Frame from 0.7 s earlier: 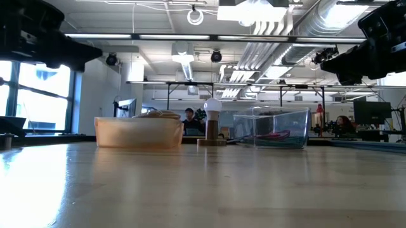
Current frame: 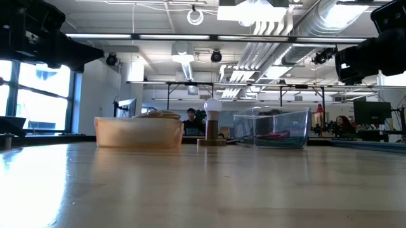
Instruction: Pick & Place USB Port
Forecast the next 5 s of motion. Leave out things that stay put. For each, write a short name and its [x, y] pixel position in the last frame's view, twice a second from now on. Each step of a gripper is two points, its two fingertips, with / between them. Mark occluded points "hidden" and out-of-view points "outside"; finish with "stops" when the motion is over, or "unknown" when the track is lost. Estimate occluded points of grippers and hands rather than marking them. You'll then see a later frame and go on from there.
robot's right gripper: [341, 60]/[341, 60] [350, 63]/[350, 63] [339, 63]/[339, 63] stops

